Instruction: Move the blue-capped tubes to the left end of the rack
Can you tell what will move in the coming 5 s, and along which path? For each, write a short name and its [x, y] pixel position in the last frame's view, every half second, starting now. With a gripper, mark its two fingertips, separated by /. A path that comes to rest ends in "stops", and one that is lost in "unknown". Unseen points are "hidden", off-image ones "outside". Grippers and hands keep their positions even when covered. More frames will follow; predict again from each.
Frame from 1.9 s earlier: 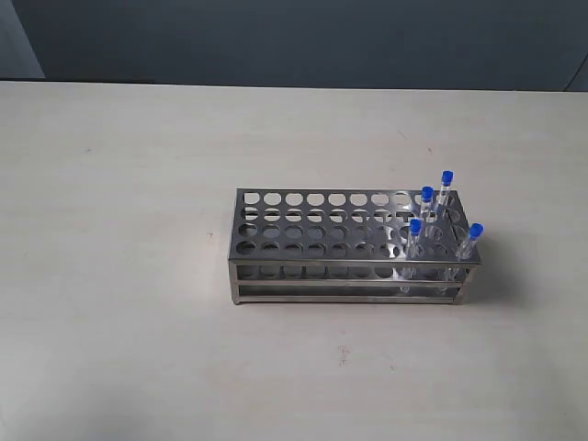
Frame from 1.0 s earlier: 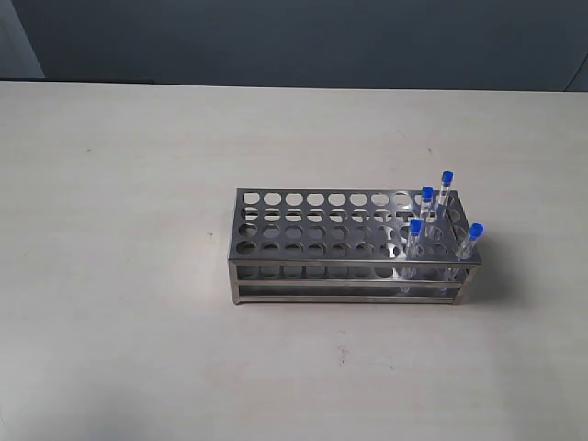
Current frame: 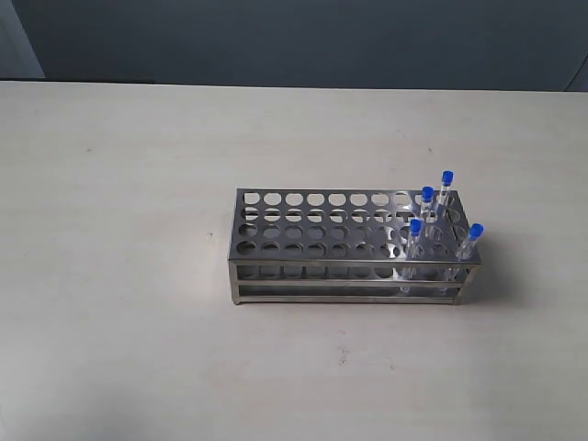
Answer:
robot's right gripper: outside [562, 93]/[570, 92] [507, 216]/[518, 214] [503, 257]/[514, 255] outside outside outside [551, 138]/[551, 138] [462, 199]/[493, 193] [492, 252]/[532, 246] [493, 266]/[536, 256]

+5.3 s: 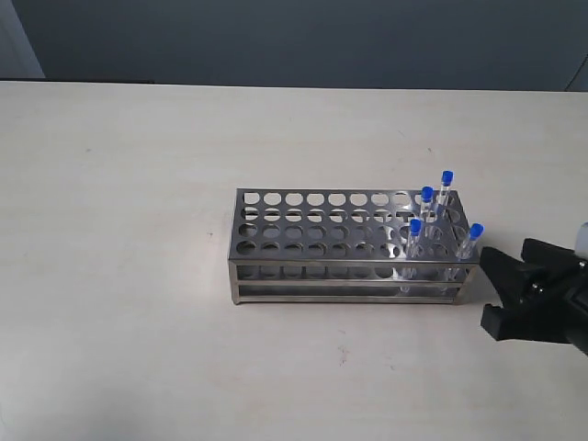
blue-capped tube: [461, 257] [461, 257] [461, 257] [461, 257] [461, 257] [466, 243] [480, 215] [495, 192] [432, 117] [318, 124] [247, 137]
robot's right gripper: [484, 256]/[527, 245] [463, 242]/[505, 233] [445, 247]/[485, 237] [453, 242]/[487, 235] [455, 226]/[472, 223] [462, 204]/[476, 202] [480, 188]/[495, 186] [506, 162]/[522, 159] [430, 77]/[445, 71] [320, 66]/[332, 61] [225, 114]/[235, 108]

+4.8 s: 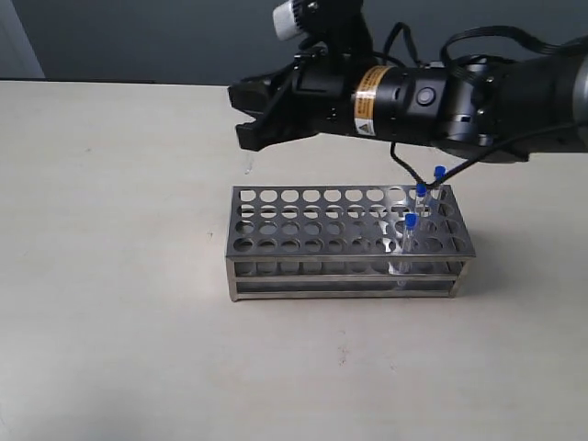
blue-capped tube: [249, 129] [243, 149] [243, 162] [242, 175] [241, 187] [241, 188] [241, 191] [241, 198] [243, 216] stops
robot's right gripper: [235, 94]/[245, 87] [226, 116]/[236, 109] [226, 138]/[236, 131] [224, 144]/[234, 137] [225, 160]/[235, 153] [223, 161]/[232, 154] [218, 165]/[227, 158] [217, 173]/[233, 157] [217, 167]/[235, 150] [274, 125]/[297, 110] [359, 195]/[384, 179]

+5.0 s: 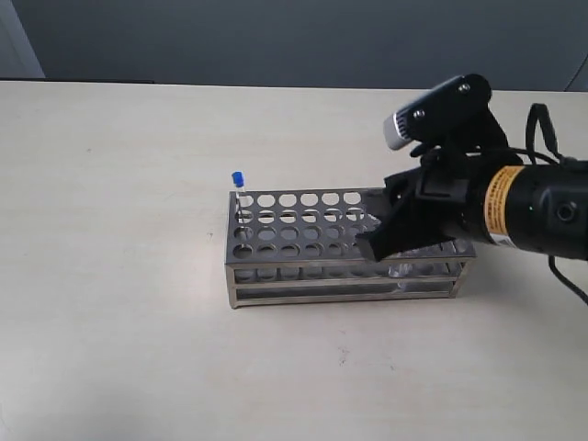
robot's right gripper: [359, 195]/[384, 179] [422, 238]/[448, 228] [441, 238]/[477, 221] [412, 243]/[453, 223] [393, 233]/[432, 215] [402, 232]/[414, 227] [399, 230]/[410, 225] [393, 232]/[404, 226] [394, 236]/[405, 230] stops

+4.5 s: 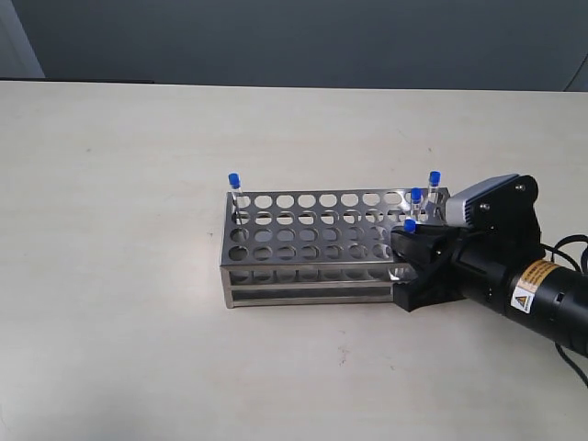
blue-capped tube: [403, 255] [410, 247] [416, 240] [386, 219] [347, 196] [309, 173] [249, 196] [246, 195] [247, 195] [246, 207] [247, 232]
robot's right gripper: [394, 237]/[405, 232] [394, 237]/[405, 232] [404, 219]/[415, 213] [420, 189]/[432, 182] [393, 151]/[405, 144] [297, 151]/[307, 142] [235, 173]/[243, 163] [230, 170]/[238, 160] [234, 172]/[242, 162] [231, 176]/[239, 167] [227, 179]/[242, 162]

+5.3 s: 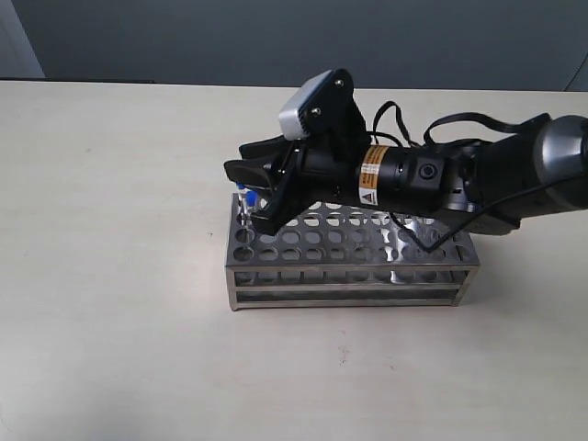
robot's right gripper: [227, 171]/[242, 154] [292, 112]/[313, 96] [404, 165]/[428, 152] [429, 185]/[454, 174] [404, 219]/[425, 208] [403, 221]/[425, 209] [405, 211]/[427, 200] [398, 215]/[419, 204] [406, 206]/[406, 206] [408, 201]/[408, 201] [408, 197]/[408, 197]

